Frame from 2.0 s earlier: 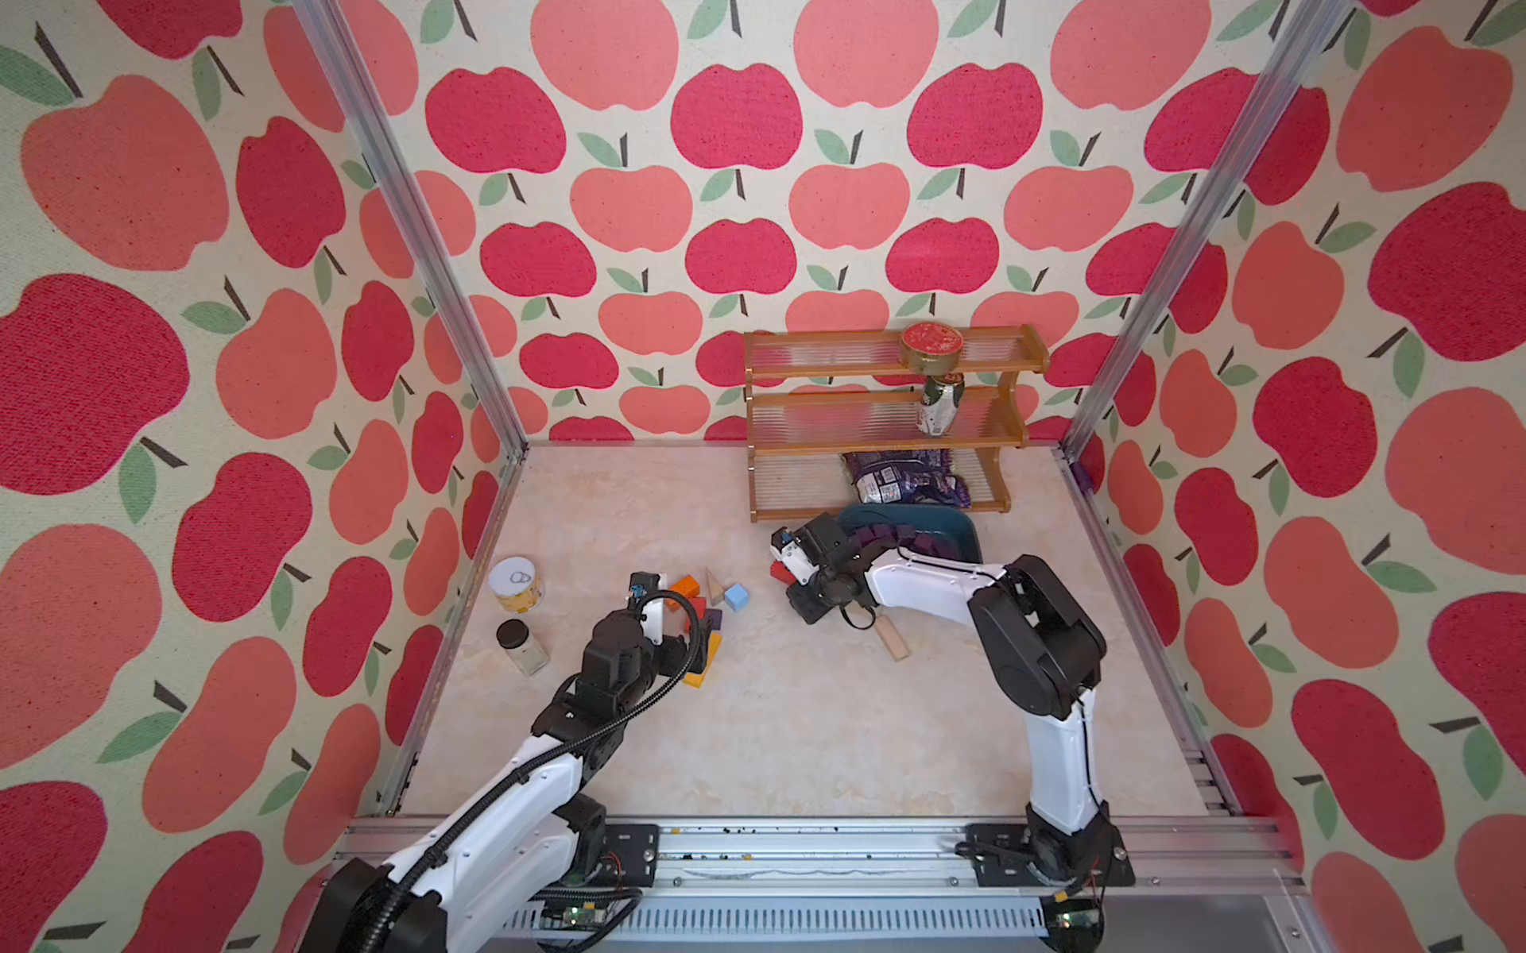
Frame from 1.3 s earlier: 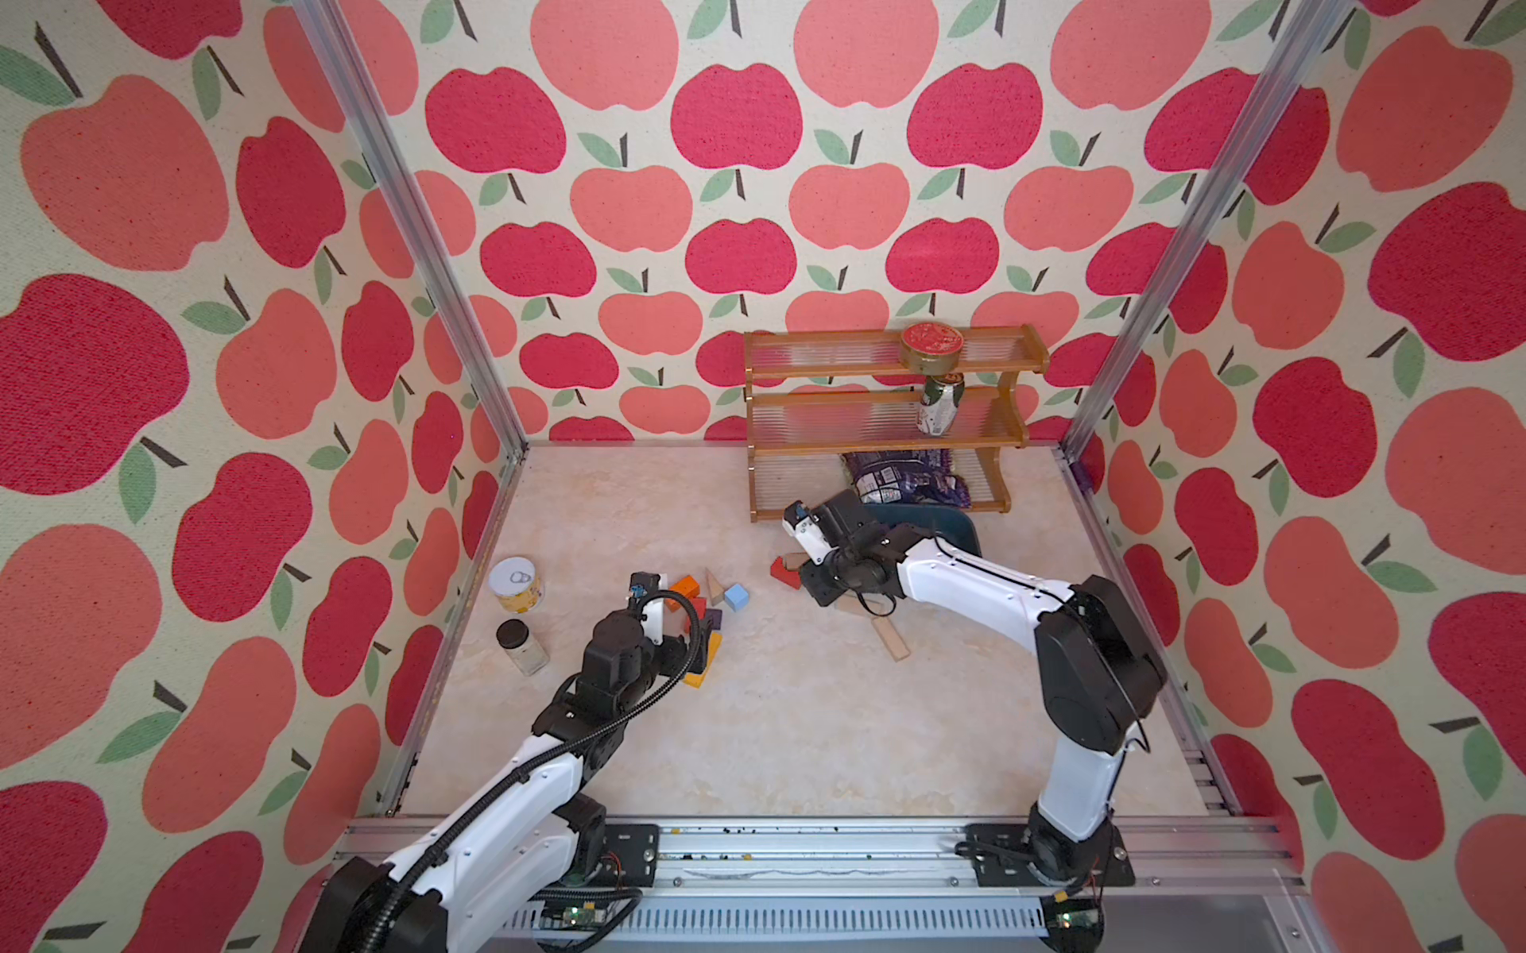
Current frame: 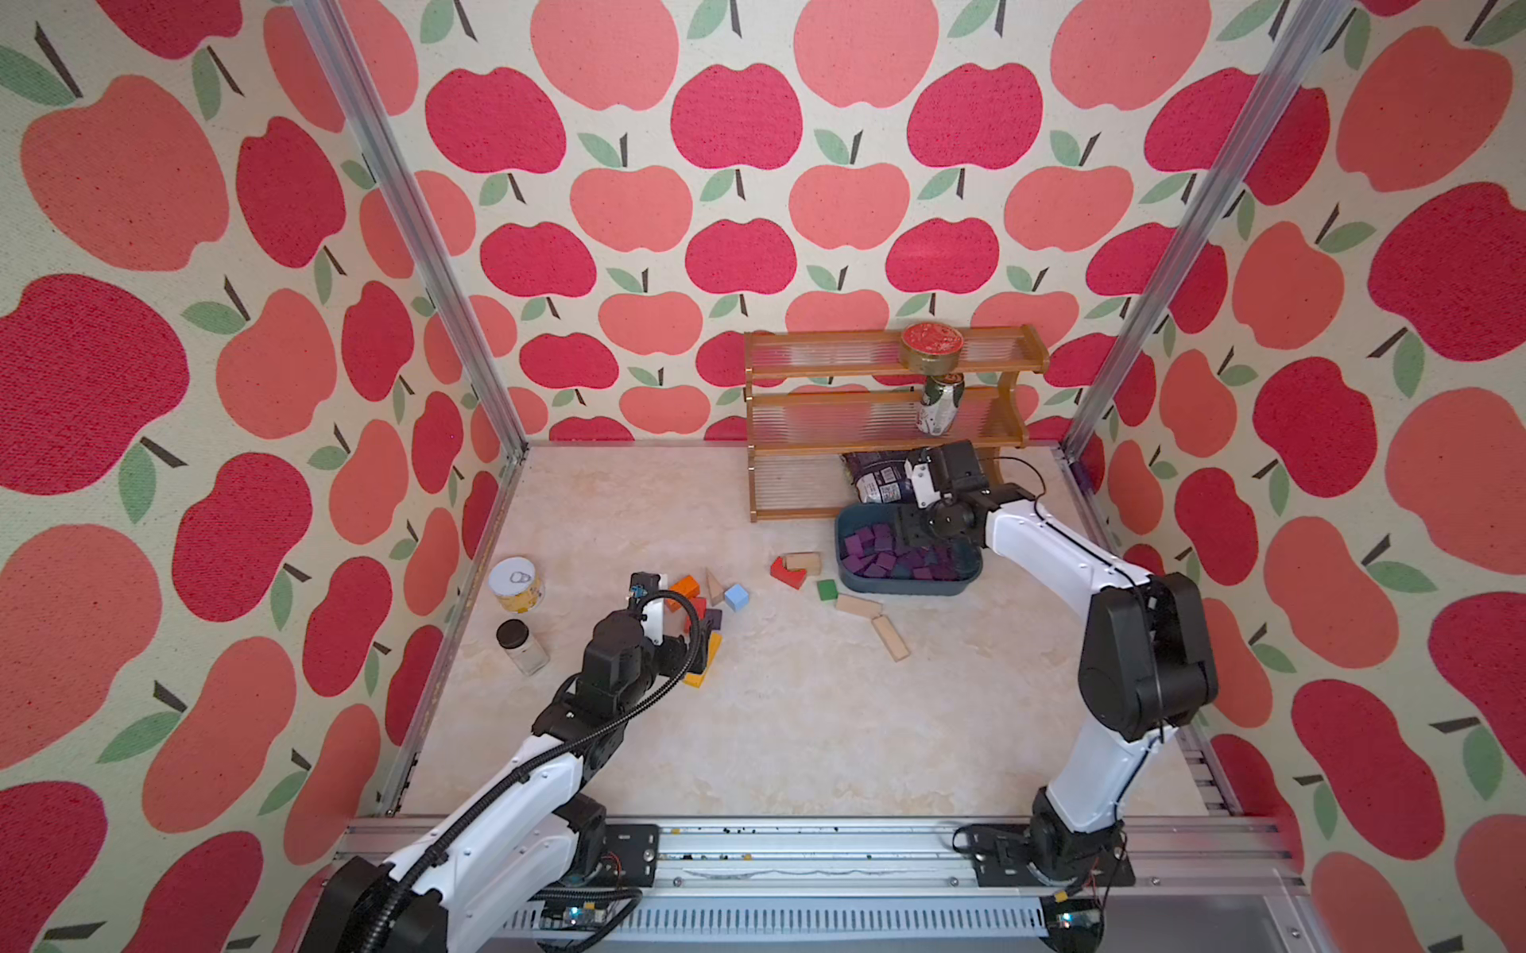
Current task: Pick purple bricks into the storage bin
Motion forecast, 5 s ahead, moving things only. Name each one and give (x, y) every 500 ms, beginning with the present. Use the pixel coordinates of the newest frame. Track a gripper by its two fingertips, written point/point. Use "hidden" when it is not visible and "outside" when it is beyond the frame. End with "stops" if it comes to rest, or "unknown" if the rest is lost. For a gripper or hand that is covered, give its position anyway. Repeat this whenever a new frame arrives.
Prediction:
robot's left gripper: (651, 608)/(709, 618) (653, 611)/(710, 620) (678, 608)/(730, 618) (703, 623)/(750, 634) (708, 632)/(756, 642) (687, 618)/(740, 628) (694, 606)/(742, 613) (700, 607)/(737, 613) (718, 612)/(735, 617) stops
robot's right gripper: (894, 529)/(935, 522) (868, 548)/(909, 537) (860, 564)/(899, 552) (869, 578)/(910, 566) (877, 582)/(920, 571) (882, 582)/(924, 572) (884, 594)/(926, 585) (893, 593)/(940, 581) (895, 594)/(948, 583) (900, 603)/(953, 592) (913, 641)/(965, 625)

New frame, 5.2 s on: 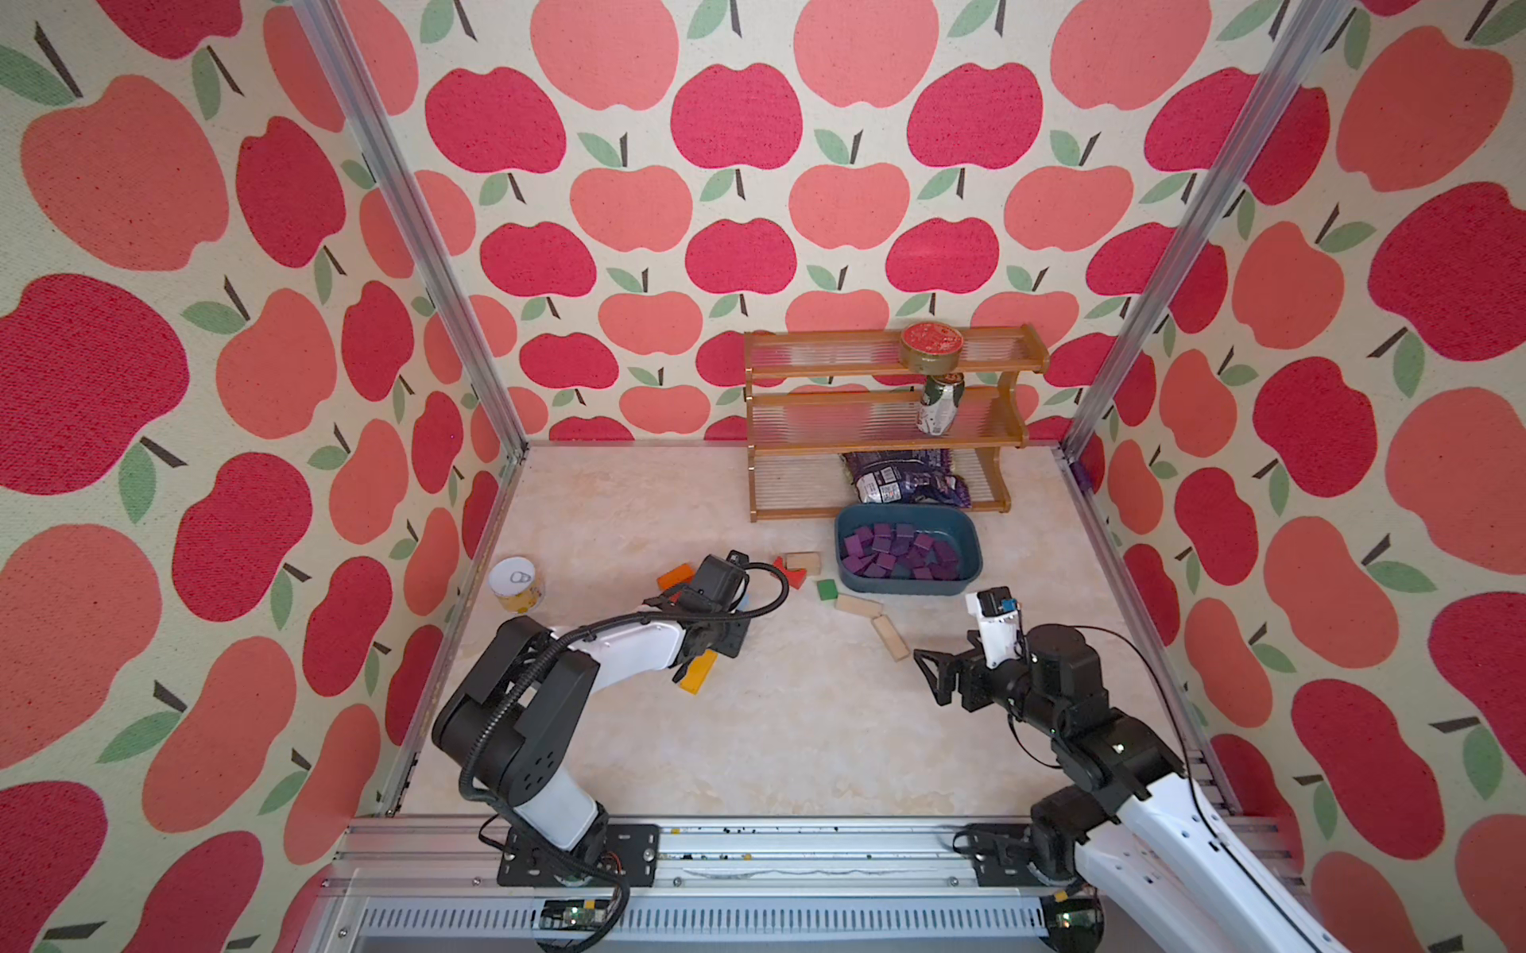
robot's left gripper: (721, 621)/(736, 627) (741, 589)/(756, 595) (779, 560)/(793, 567) (814, 534)/(828, 541) (862, 512)/(875, 521) (860, 504)/(907, 536) (801, 499)/(852, 537) (622, 513)/(686, 529) (570, 552)/(629, 549) stops
robot's right gripper: (915, 654)/(966, 636) (919, 654)/(971, 638) (929, 662)/(982, 647) (933, 660)/(985, 643) (934, 660)/(987, 644) (934, 660)/(987, 644) (945, 648)/(1003, 639) (1018, 581)/(1085, 598) (996, 564)/(1058, 572) stops

